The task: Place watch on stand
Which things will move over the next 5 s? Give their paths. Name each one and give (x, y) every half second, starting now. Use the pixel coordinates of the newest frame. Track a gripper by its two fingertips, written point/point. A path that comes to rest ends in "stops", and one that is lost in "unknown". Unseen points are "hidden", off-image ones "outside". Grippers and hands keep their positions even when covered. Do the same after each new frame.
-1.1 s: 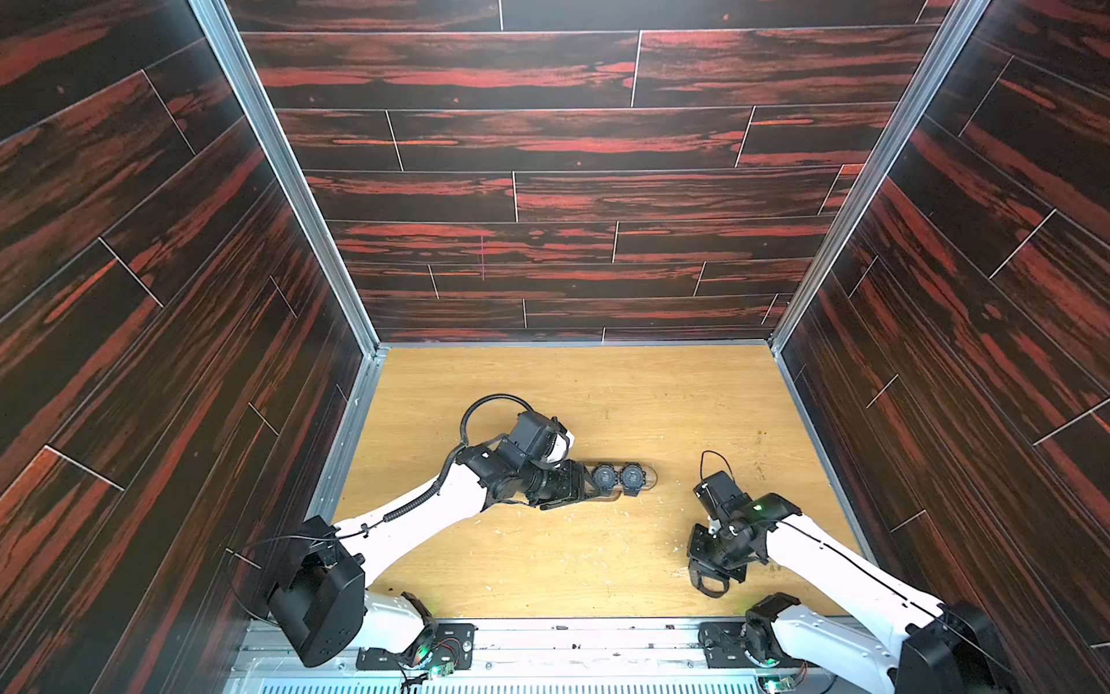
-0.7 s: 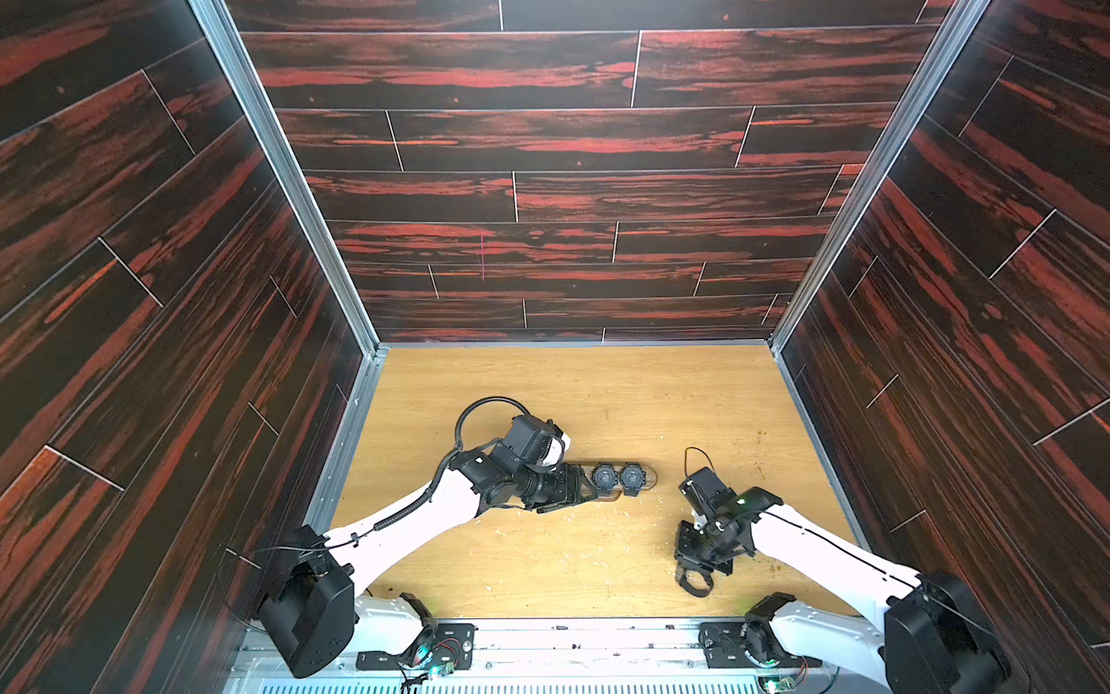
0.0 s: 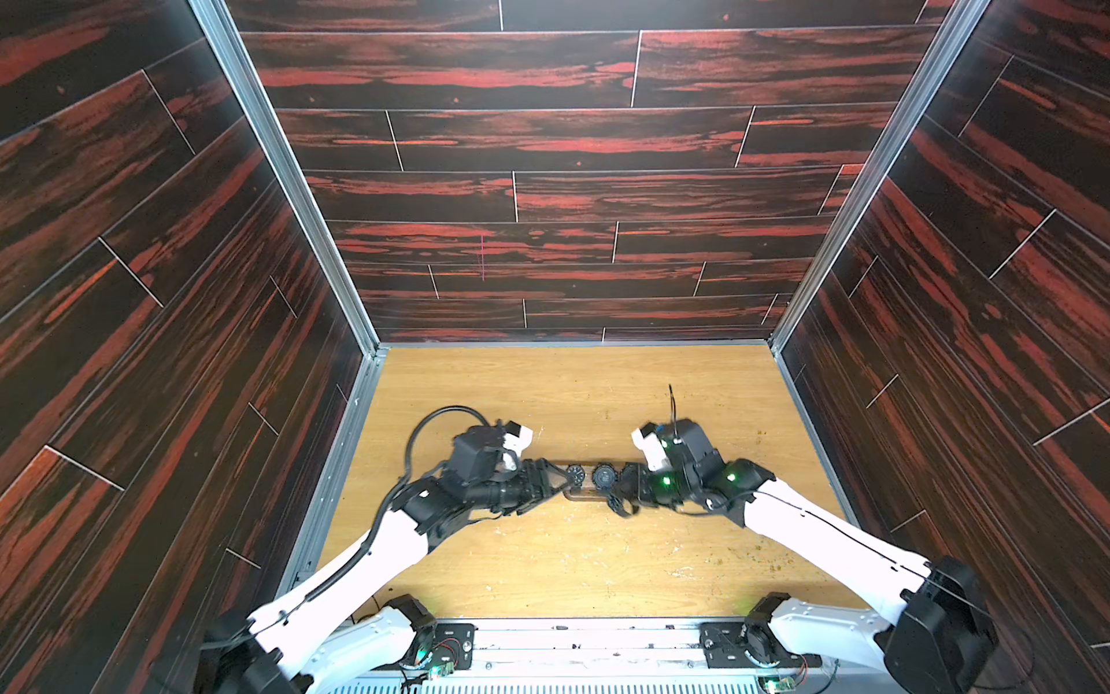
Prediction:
black wristwatch: (621, 503) (573, 464) (548, 434) (536, 430) (529, 429) (526, 430) (521, 430) (519, 446) (523, 473) (530, 479) (537, 476)
robot's left gripper: (554, 490)/(573, 480) (537, 471)/(552, 457) (509, 447)/(519, 431) (511, 429)/(514, 412) (513, 432)/(514, 421) (514, 427)/(514, 421) (514, 421)/(514, 420) (514, 432)/(515, 430) (521, 465)/(522, 463) (527, 469)/(528, 467) (541, 462)/(542, 460)
robot's right gripper: (613, 490)/(615, 491) (566, 441)/(567, 442) (540, 417)/(541, 418) (532, 416)/(533, 417) (524, 412)/(525, 413) (520, 414)/(521, 415) (517, 415)/(518, 416) (529, 420)/(534, 425) (603, 424)/(611, 430) (621, 443)/(630, 447) (624, 451)/(634, 456)

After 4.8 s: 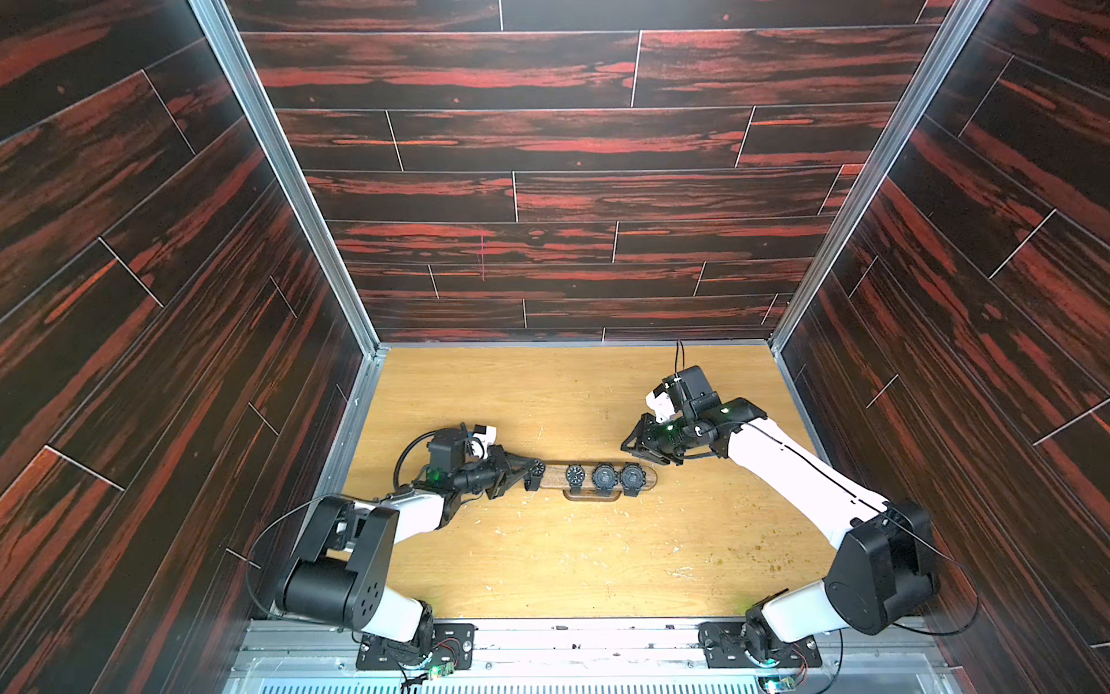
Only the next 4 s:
robot's left gripper: (534, 464)/(535, 463) (546, 464)/(547, 463) (549, 470)/(550, 468) (549, 473)/(557, 459) (531, 471)/(551, 451) (474, 446)/(510, 430) (398, 458)/(447, 445) (393, 459)/(435, 449) (395, 448)/(437, 437)
robot's right gripper: (623, 447)/(632, 452) (627, 452)/(636, 457) (629, 455)/(639, 459) (633, 456)/(643, 460) (645, 455)/(656, 460) (673, 447)/(701, 454) (692, 435)/(738, 437) (719, 443)/(763, 447) (719, 430)/(760, 434)

